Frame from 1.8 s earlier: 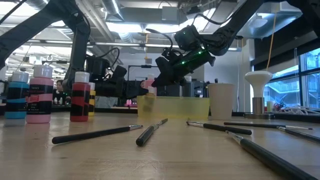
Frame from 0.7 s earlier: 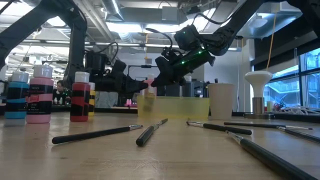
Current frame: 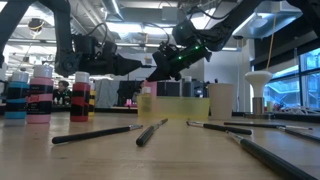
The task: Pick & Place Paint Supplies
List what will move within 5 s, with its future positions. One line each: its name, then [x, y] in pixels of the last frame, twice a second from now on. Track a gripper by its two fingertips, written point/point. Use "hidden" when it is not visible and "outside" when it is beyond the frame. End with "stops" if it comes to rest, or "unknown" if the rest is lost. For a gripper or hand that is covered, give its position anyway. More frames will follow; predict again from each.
robot's left gripper: [142, 65]/[141, 63] [139, 52]/[136, 48] [131, 13]/[124, 6] outside outside outside outside outside outside outside outside
robot's right gripper: [148, 80]/[148, 80] [151, 50]/[151, 50] outside outside outside outside outside outside [298, 30]/[296, 35] [303, 69]/[299, 71] outside

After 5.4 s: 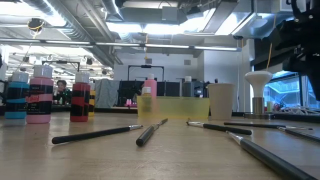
thin black paintbrush: [268, 126] [268, 126] [268, 126] [268, 126] [268, 126] [268, 126] [265, 126] [265, 125] [249, 95] [221, 57] [207, 53]
robot's left gripper: outside [150, 12]/[153, 6] [152, 18]/[156, 13] [152, 17]/[156, 11] [154, 11]/[156, 2] outside outside outside [149, 7]/[144, 2] [163, 30]/[156, 40] [174, 25]/[171, 41]
robot's right gripper: outside outside/[310, 107] [314, 121]/[305, 120] outside/[310, 133] [319, 136]/[311, 134] [317, 136]/[313, 135] [315, 135]/[314, 135] [311, 134]/[311, 134] [295, 96]/[295, 96] [263, 58]/[263, 58] [235, 61]/[235, 61]

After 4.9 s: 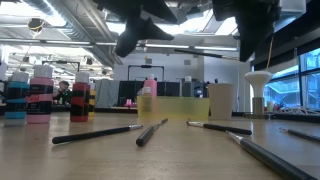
thin black paintbrush: [210, 55] [195, 47] [187, 42] [186, 44] [183, 39] hidden hidden hidden [201, 6] stops
robot's left gripper: [176, 22]/[173, 38] [175, 37]/[171, 52] [179, 36]/[177, 47] [177, 44]/[177, 45] [176, 44]/[176, 45] [178, 46]/[178, 47] outside outside [213, 2]/[213, 1] stops
robot's right gripper: [241, 61]/[241, 61] [216, 54]/[216, 54] [213, 51]/[213, 51] [213, 50]/[213, 50] [212, 33]/[213, 39] [246, 12]/[241, 27] [255, 22]/[246, 34] outside/[229, 4] outside outside outside

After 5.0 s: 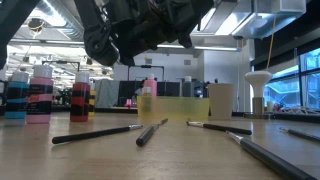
thin black paintbrush: [201, 6] [201, 6] hidden hidden [260, 34] [250, 45] [232, 53] [228, 59] [225, 65] [222, 79] [222, 95]
robot's left gripper: [212, 0]/outside outside [213, 4]/outside [211, 14]/[203, 2] [211, 19]/[205, 9] [211, 33]/[206, 24] [208, 32]/[200, 22] [205, 36]/[196, 25] [203, 37]/[193, 27] stops
robot's right gripper: outside outside outside outside [253, 27]/[254, 27] [247, 40]/[247, 40] [225, 44]/[226, 44] [219, 52]/[220, 52] [217, 58]/[218, 58] [215, 65]/[216, 65] [213, 66]/[215, 66]

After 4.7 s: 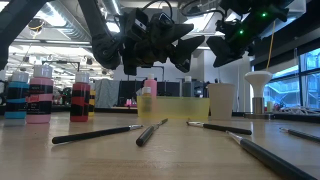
thin black paintbrush: [222, 90] [222, 98] stops
robot's left gripper: [203, 37]/[193, 27] [203, 41]/[193, 30] [202, 43]/[193, 32] [202, 43]/[193, 32] [202, 47]/[193, 36] [201, 48]/[192, 35] [194, 37]/[184, 24] [173, 30]/[168, 22] [140, 29]/[137, 22] [128, 65]/[130, 60] [136, 50]/[138, 44]
robot's right gripper: [214, 67]/[216, 66] [206, 55]/[208, 55] outside outside outside outside/[211, 11] [228, 8]/[218, 20] [231, 8]/[221, 21] [233, 12]/[222, 23] [231, 15]/[220, 24] [234, 19]/[224, 28]

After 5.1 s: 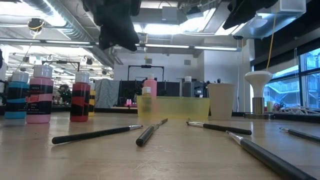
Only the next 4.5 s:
robot's left gripper: [136, 50]/[138, 44] [132, 47]/[134, 40] [146, 27]/[148, 19] [146, 68]/[149, 65] [140, 83]/[147, 76] [133, 88]/[143, 82] [132, 105]/[144, 102] [127, 119]/[139, 118] [129, 129]/[141, 129] [126, 135]/[132, 136]
robot's right gripper: [234, 19]/[224, 28] [234, 13]/[225, 26] [247, 4]/[234, 23] [266, 10]/[248, 29] [279, 3]/[256, 23] [279, 2]/[256, 22] [279, 3]/[256, 22] [282, 8]/[259, 27] [280, 15]/[258, 32] [280, 15]/[258, 32]

